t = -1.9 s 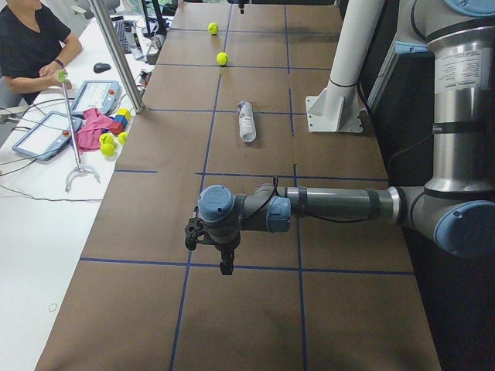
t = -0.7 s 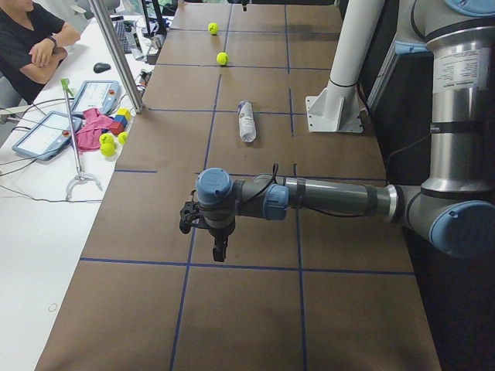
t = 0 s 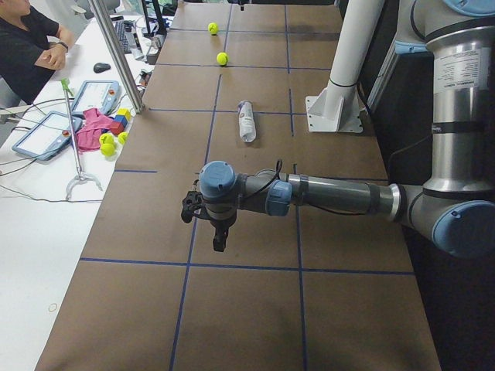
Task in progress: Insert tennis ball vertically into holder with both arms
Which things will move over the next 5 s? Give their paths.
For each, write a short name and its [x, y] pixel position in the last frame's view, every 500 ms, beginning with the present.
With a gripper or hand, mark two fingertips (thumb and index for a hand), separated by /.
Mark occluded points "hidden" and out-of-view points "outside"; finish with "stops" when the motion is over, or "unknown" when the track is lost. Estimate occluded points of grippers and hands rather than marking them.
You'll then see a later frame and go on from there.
hand on the left: [51, 44]/[57, 46] [53, 47]/[59, 48] [54, 49]/[61, 51] [55, 49]/[61, 51] [54, 43]/[60, 45] [53, 37]/[59, 39] [48, 31]/[44, 34] [54, 36]/[50, 37] [61, 41]/[58, 41] stops
hand on the right: [43, 53]/[43, 60] [44, 54]/[43, 60] [44, 55]/[43, 61] [43, 54]/[42, 61] [39, 49]/[38, 57] [36, 44]/[35, 53] [34, 51]/[30, 54] [41, 52]/[37, 53] [48, 53]/[44, 52] stops
robot's left gripper: [222, 246]/[228, 220] [207, 210]/[221, 189] [198, 150]/[216, 136] [215, 111]/[232, 102] [227, 96]/[245, 91] [231, 97]/[248, 96] [233, 103]/[250, 103] [239, 103]/[256, 103] [237, 104]/[254, 105] [238, 110]/[254, 110] [240, 112]/[256, 112]

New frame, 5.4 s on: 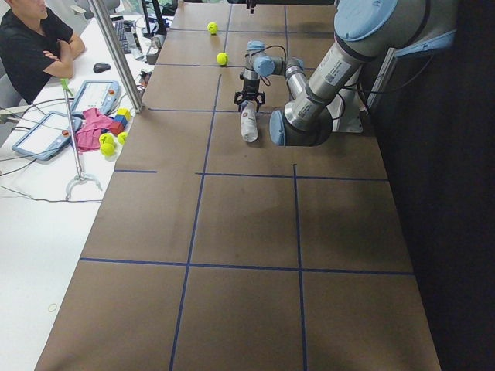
clear tennis ball can: [249, 122] [250, 122] [251, 121] [249, 113] [244, 99] [240, 85] [241, 85] [243, 86] stops
robot's left gripper: [240, 113]/[257, 113] [242, 115]/[257, 116] [243, 116]/[255, 116] [242, 106]/[253, 106] [234, 81]/[246, 82] [231, 69]/[242, 68] [233, 59]/[244, 57] [236, 67]/[248, 65] [239, 75]/[251, 73] stops
robot's right gripper: [253, 13]/[249, 8] [252, 13]/[249, 8] [253, 13]/[249, 8] [252, 13]/[248, 8] [248, 11]/[245, 7] [239, 11]/[236, 7] [225, 13]/[226, 9] [218, 33]/[220, 27] [218, 51]/[221, 44] [223, 61]/[224, 53] [222, 64]/[223, 55]

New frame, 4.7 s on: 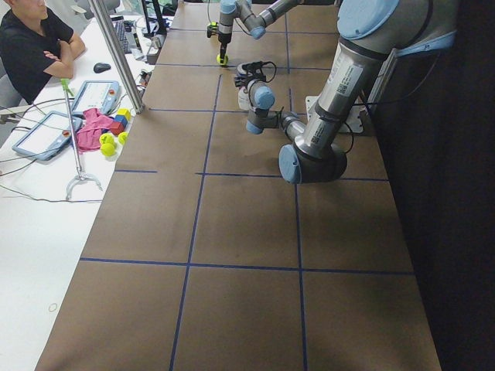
yellow tennis ball: [222, 59] [225, 54] [228, 50] [231, 45] [238, 50] [245, 56] [252, 61] [252, 74] [252, 87] [251, 100] [252, 106]
robot's right gripper: [222, 62]/[224, 54] [220, 63]/[222, 57] [218, 57]/[219, 51] [227, 49]/[230, 45] [238, 52]/[241, 49] [245, 60]/[248, 56] [249, 66]/[252, 62] [248, 70]/[251, 66] [246, 71]/[249, 67] [245, 70]/[250, 65] [242, 63]/[248, 58]

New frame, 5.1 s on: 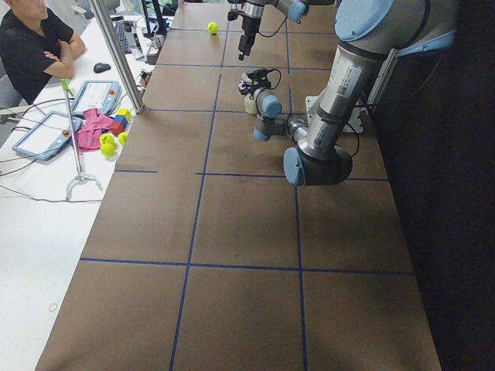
yellow tennis ball: [213, 29] [213, 29] [213, 29] [213, 29] [213, 29] [213, 29] [213, 29] [213, 29] [211, 25] [216, 27] [244, 45]
robot's right gripper: [241, 60]/[247, 56] [230, 32]/[233, 25] [227, 15]/[227, 6] [222, 18]/[220, 9] [216, 24]/[215, 15] [216, 29]/[214, 19] [217, 32]/[215, 22] [217, 31]/[214, 22] [209, 24]/[207, 18] [220, 29]/[220, 24] [247, 47]/[250, 44]

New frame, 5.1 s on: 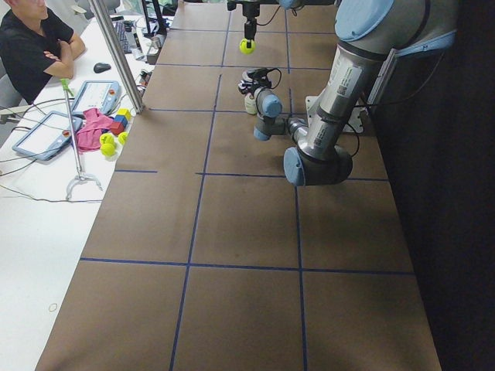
yellow tennis ball: [247, 46] [248, 54] [250, 61] [251, 79] [252, 96] stops
robot's left gripper: [242, 83]/[258, 79] [242, 83]/[257, 79] [242, 82]/[257, 78] [242, 83]/[258, 79] [239, 84]/[256, 80] [238, 94]/[255, 89] [240, 94]/[258, 89] [228, 97]/[246, 91] [198, 116]/[216, 110] [177, 160]/[195, 150] [165, 207]/[179, 191]
robot's right gripper: [249, 49]/[252, 46] [253, 62]/[256, 59] [253, 67]/[256, 63] [251, 68]/[256, 62] [246, 62]/[251, 57] [235, 47]/[241, 42] [232, 43]/[239, 38] [224, 31]/[229, 24] [219, 12]/[222, 3] outside [221, 4]/outside

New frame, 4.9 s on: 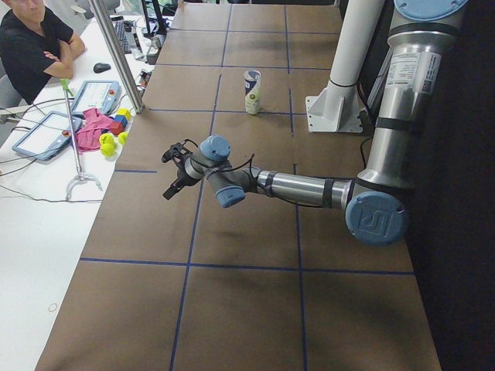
robot's left gripper: [166, 198]/[181, 183] [176, 220]/[186, 197] [199, 235]/[208, 210] [205, 251]/[212, 223] [206, 248]/[211, 220] [211, 267]/[215, 239] [214, 294]/[220, 266] [220, 302]/[225, 273] [220, 282]/[224, 253] [213, 280]/[219, 253] [206, 271]/[215, 244]
robot's right gripper: [219, 3]/outside [231, 6]/outside [239, 6]/[236, 0] [239, 4]/outside [240, 4]/outside [241, 4]/outside [241, 5]/outside [242, 5]/outside [245, 8]/[242, 1] stops

